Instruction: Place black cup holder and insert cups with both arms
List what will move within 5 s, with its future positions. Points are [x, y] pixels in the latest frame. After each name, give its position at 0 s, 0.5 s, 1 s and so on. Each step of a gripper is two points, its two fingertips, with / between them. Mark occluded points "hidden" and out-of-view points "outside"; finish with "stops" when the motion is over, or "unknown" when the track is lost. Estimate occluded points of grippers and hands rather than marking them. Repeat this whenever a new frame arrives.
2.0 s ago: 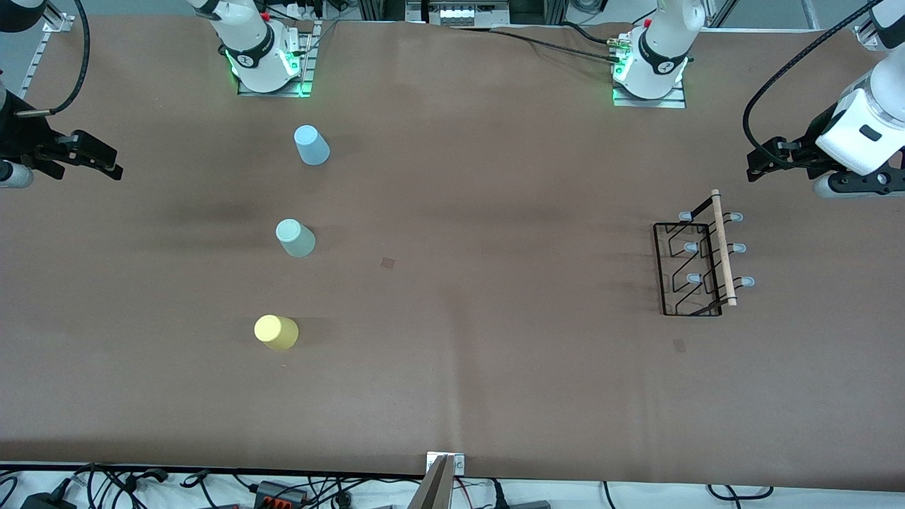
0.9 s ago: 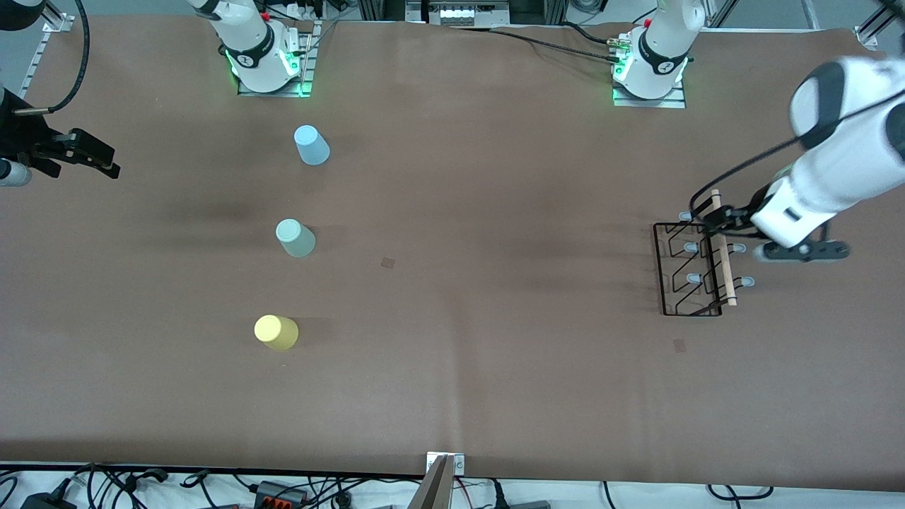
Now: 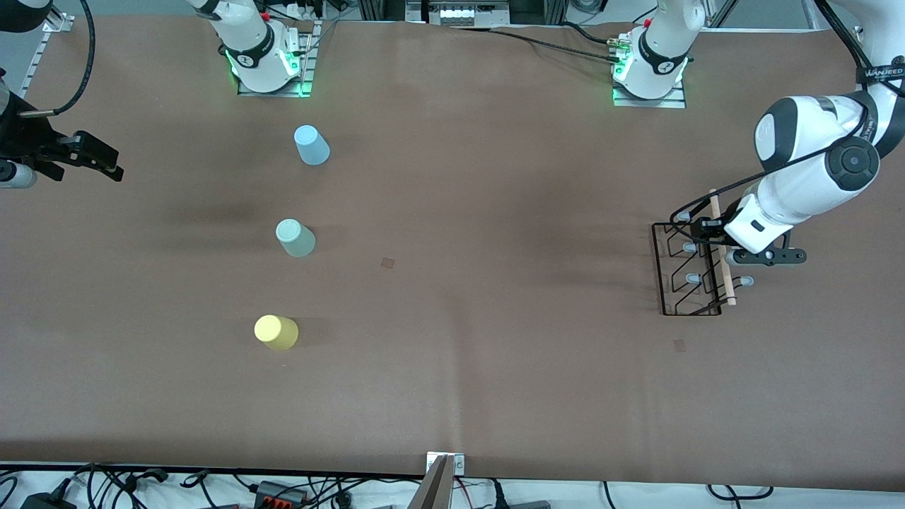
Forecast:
black wire cup holder with wooden handle: [697, 262] [694, 260] [684, 255] [588, 245] [486, 229] [472, 231] [457, 233] [448, 235] stops
robot's left gripper: [695, 238]/[725, 238] [710, 240]/[718, 239] [697, 234]/[705, 234] [597, 220]/[605, 220] [488, 201]/[496, 201] [447, 200]/[454, 199] [440, 207]/[447, 207] [444, 213]/[453, 212] [531, 239]/[545, 237] [609, 253]/[629, 252] [701, 256]/[751, 250]
robot's right gripper: [64, 176]/[118, 177] [64, 176]/[119, 177] [64, 176]/[119, 177] [63, 174]/[118, 174] [93, 187]/[144, 186] [192, 213]/[238, 211] [235, 224]/[276, 224] [252, 223]/[290, 225] [267, 229]/[304, 232] stops

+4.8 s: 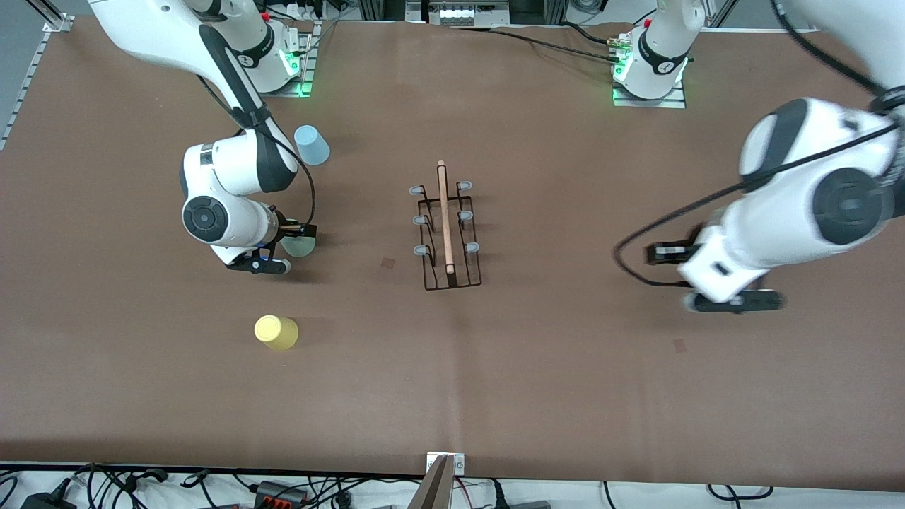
pale green cup: [296, 238] [293, 244] [345, 213] [394, 190] [420, 188] [418, 193] [417, 198] stops
robot's left gripper: [652, 258]/[688, 257] [747, 226]/[803, 216] [731, 219]/[783, 210] stops
robot's right gripper: [270, 227]/[307, 231] [276, 232]/[301, 235] [301, 207]/[330, 208] [386, 169]/[416, 170] [401, 172]/[429, 173] [401, 177]/[428, 178] [387, 184]/[427, 188] [276, 239]/[318, 256] [232, 293]/[273, 297] [247, 320]/[286, 322] [248, 330]/[287, 330]

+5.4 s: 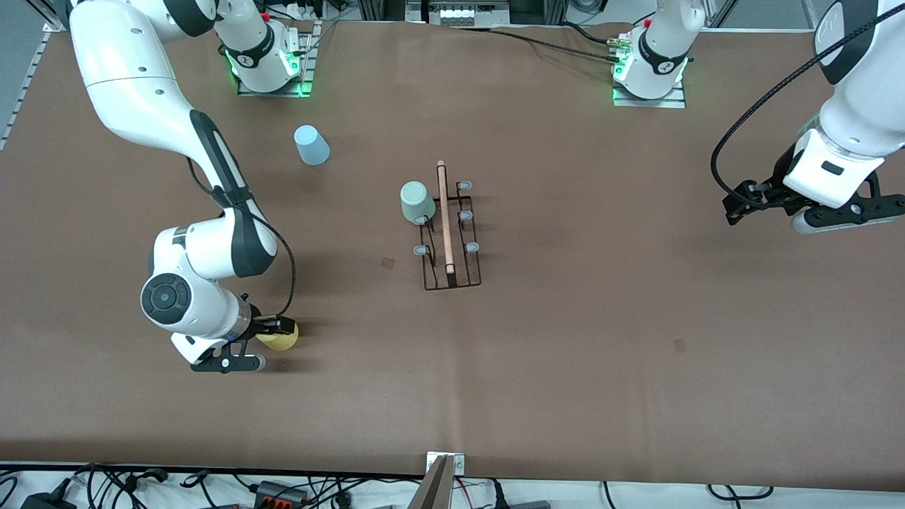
yellow cup: [276, 332] [276, 332] [278, 328] [302, 304] [366, 268] [403, 257] [420, 256] stops
robot's right gripper: [246, 331]/[285, 330] [245, 331]/[285, 331] [255, 332]/[281, 332] [267, 305]/[297, 302] [347, 260]/[378, 258] [390, 245]/[420, 246] [400, 251]/[429, 253] [405, 255]/[433, 256] [401, 254]/[440, 257] [329, 258]/[376, 263] [237, 262]/[288, 266]

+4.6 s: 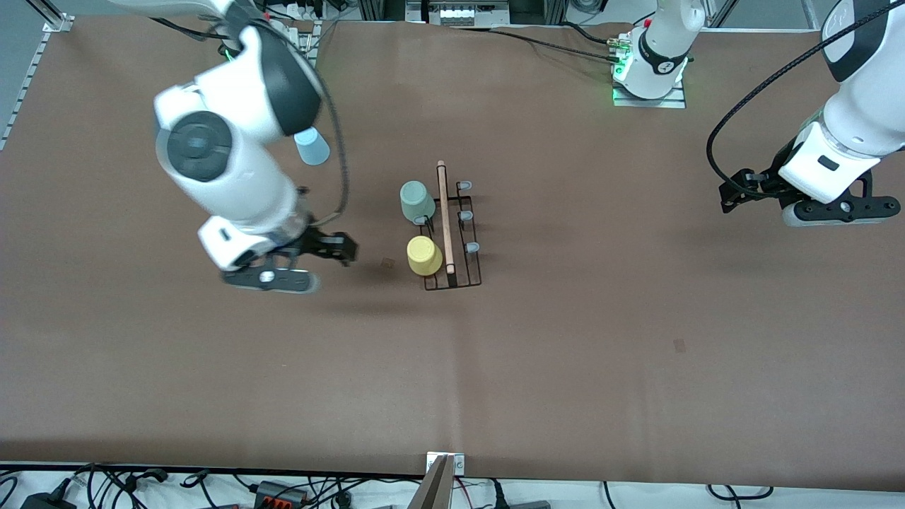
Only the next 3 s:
robot's right gripper: [295, 257]/[344, 262] [195, 265]/[248, 269] [53, 248]/[111, 252] [50, 230]/[107, 234] [56, 215]/[113, 219] [61, 185]/[118, 188] [62, 181]/[118, 184]

